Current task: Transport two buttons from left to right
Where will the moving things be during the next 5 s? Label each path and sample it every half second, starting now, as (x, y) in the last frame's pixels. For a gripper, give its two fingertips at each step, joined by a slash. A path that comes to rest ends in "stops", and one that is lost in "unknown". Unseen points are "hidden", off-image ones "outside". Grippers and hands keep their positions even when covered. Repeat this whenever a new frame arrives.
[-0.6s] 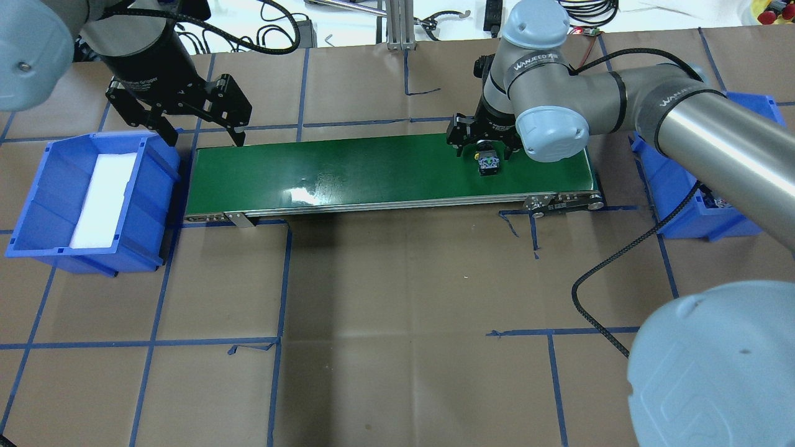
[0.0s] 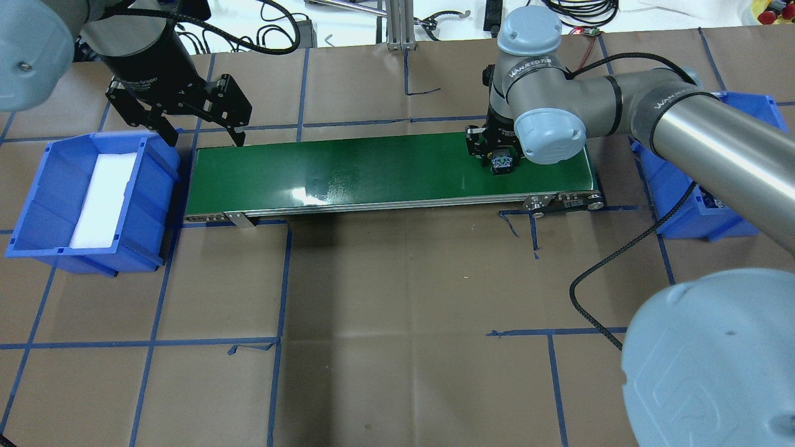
red-capped push button: (502, 160) (540, 135) (604, 105) (710, 97) (724, 116) (710, 129) (695, 138) (694, 139) stops
robot's right gripper: (482, 161)/(519, 162) (511, 151)/(531, 149) (587, 111)/(611, 107) (702, 106)/(726, 102) (719, 128)/(740, 125) (705, 140)/(725, 138) (684, 147)/(703, 145) (682, 148)/(701, 145) (678, 146)/(709, 142) (687, 132)/(730, 126) (708, 100)/(761, 91)

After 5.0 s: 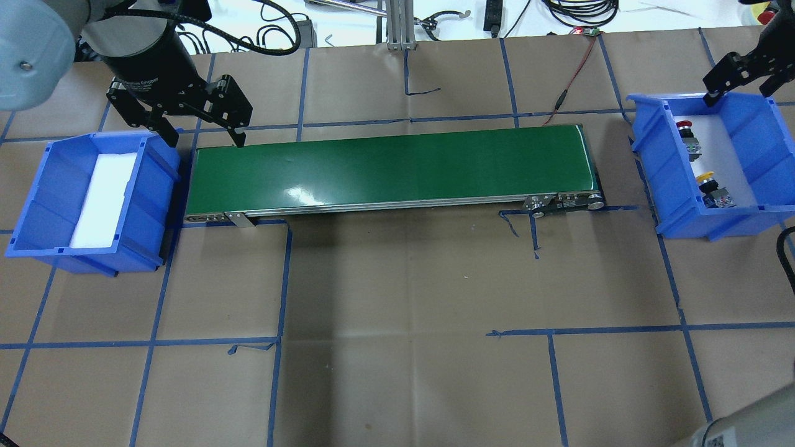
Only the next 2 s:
robot's right gripper: (708, 100)/(761, 91) (672, 71)/(738, 66) (557, 108)/(627, 109) (523, 135)/(591, 134) (526, 136)/(594, 136)

